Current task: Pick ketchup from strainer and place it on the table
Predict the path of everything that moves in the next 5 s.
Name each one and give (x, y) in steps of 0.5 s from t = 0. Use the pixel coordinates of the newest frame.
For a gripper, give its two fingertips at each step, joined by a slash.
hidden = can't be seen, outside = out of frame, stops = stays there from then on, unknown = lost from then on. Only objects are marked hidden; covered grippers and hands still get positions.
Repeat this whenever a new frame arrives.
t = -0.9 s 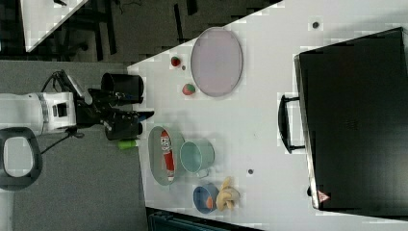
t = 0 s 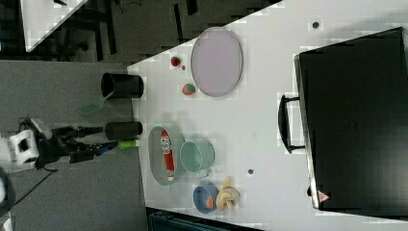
red ketchup bottle: (167, 153) (167, 153) (167, 153) (167, 153) (167, 153) (161, 151) (152, 150) (142, 144) (126, 128) (185, 115) (228, 118)
black robot gripper: (118, 144)/(103, 130) (126, 154)/(114, 148) (136, 159)/(128, 160) (153, 156)/(147, 157) (168, 156)/(163, 156) (168, 156)/(162, 155) (161, 155)/(153, 153) (151, 149)/(142, 147) (137, 134)/(124, 127) (192, 127)/(178, 116) (228, 134)/(214, 117)

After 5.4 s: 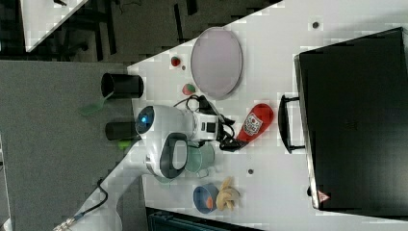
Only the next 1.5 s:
black robot gripper: (247, 143)/(235, 122) (211, 139)/(197, 117) (174, 136)/(160, 112) (138, 132)/(123, 107)

